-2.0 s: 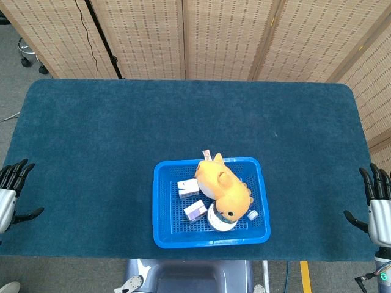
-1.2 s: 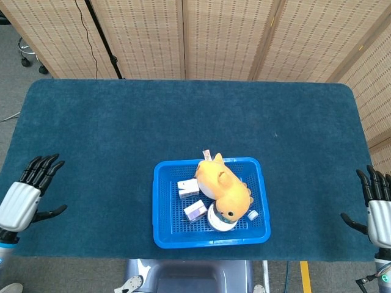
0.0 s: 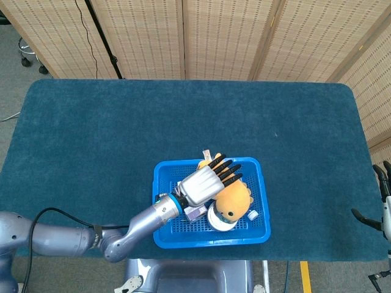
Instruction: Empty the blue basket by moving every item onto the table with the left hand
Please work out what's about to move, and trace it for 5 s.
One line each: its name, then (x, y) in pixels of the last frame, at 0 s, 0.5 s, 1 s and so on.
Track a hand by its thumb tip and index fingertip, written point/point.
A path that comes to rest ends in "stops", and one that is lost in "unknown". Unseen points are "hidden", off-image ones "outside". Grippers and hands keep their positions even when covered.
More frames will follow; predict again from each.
yellow plush dinosaur: (224, 189) (223, 190) (192, 144) (132, 118) (140, 150) (142, 158) stops
white and blue milk carton: (188, 189) (183, 192) (189, 193) (189, 193) (189, 193) (189, 193) (189, 193) (189, 193) (189, 190) (158, 151) (114, 150)
left robot hand: (214, 197)/(242, 175) (215, 198)/(238, 179) (174, 158)/(195, 130) (128, 132)/(133, 102) (142, 164)/(160, 124) (170, 199)/(202, 168) (187, 211)/(219, 186) (191, 205)/(216, 183) (188, 201)/(205, 182) (156, 161)/(166, 143) (112, 155)/(118, 136)
right robot hand: (352, 210)/(373, 165) (353, 209)/(375, 164) (345, 212)/(363, 167) (332, 216)/(342, 171) (328, 216)/(338, 171) (332, 215)/(344, 171) (337, 214)/(351, 169) (338, 212)/(354, 168) (338, 212)/(354, 168) (334, 215)/(348, 170) (332, 217)/(344, 171)

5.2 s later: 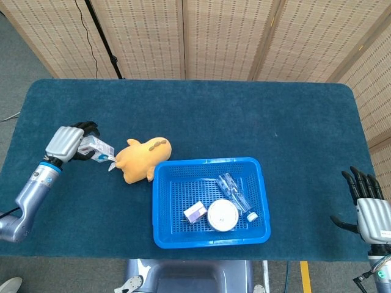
purple and white carton: (195, 212) (195, 212) (195, 212) (195, 212) (195, 212) (195, 212) (195, 210) (194, 195) (129, 169) (93, 170) (78, 188)
left robot hand: (94, 153)/(99, 134) (88, 171)/(94, 128) (148, 207)/(170, 165) (197, 226)/(223, 188) (195, 225)/(219, 187) (190, 225)/(210, 192) (190, 222)/(205, 200) (191, 208)/(205, 184) (128, 183)/(135, 157) (91, 181)/(94, 152) (92, 189)/(98, 149)
right robot hand: (331, 217)/(342, 172) (332, 218)/(345, 172) (333, 217)/(346, 171) (335, 215)/(348, 170) (337, 215)/(351, 169) (337, 215)/(352, 170) (336, 215)/(351, 170) (337, 215)/(351, 170) (332, 218)/(345, 172) (329, 220)/(341, 174) (329, 220)/(340, 174)

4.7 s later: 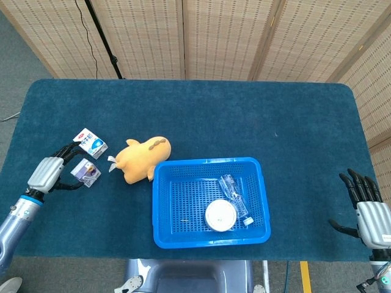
purple and white carton: (86, 173) (72, 198) stops
round clip jar with white lid: (221, 215) (221, 215) (221, 215) (221, 215) (221, 215) (222, 214) (212, 194) (135, 170) (102, 168) (110, 190) (118, 202)
left robot hand: (83, 183)/(85, 152) (98, 193)/(108, 148) (164, 215)/(199, 184) (200, 230)/(238, 206) (209, 230)/(244, 204) (211, 228)/(239, 206) (202, 208)/(228, 182) (131, 186)/(146, 153) (100, 184)/(109, 150) (104, 205)/(118, 173) (109, 218)/(129, 183)
right robot hand: (329, 220)/(340, 174) (329, 220)/(341, 174) (335, 217)/(349, 171) (338, 215)/(355, 170) (340, 214)/(358, 168) (340, 215)/(358, 168) (339, 215)/(356, 170) (333, 219)/(346, 173) stops

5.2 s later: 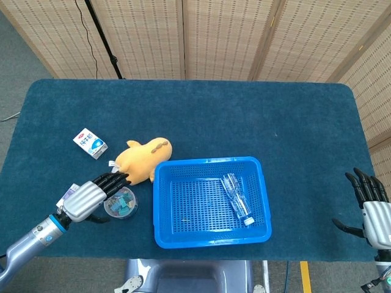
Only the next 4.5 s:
clear plastic bottle: (237, 198) (237, 198) (237, 198) (237, 198) (237, 198) (235, 206) (207, 181) (133, 163) (84, 160) (89, 170)
left robot hand: (110, 220)/(131, 182) (145, 209)/(177, 176) (190, 206)/(223, 179) (210, 205)/(239, 181) (220, 204)/(244, 183) (221, 204)/(237, 186) (186, 182)/(203, 161) (118, 169)/(127, 147) (72, 169)/(78, 148) (76, 177)/(82, 156)
right robot hand: (332, 219)/(346, 173) (334, 219)/(348, 172) (340, 215)/(356, 169) (342, 215)/(360, 168) (344, 214)/(363, 168) (345, 214)/(364, 168) (340, 217)/(357, 170) (336, 220)/(351, 173) (333, 221)/(346, 173) (334, 220)/(346, 173)

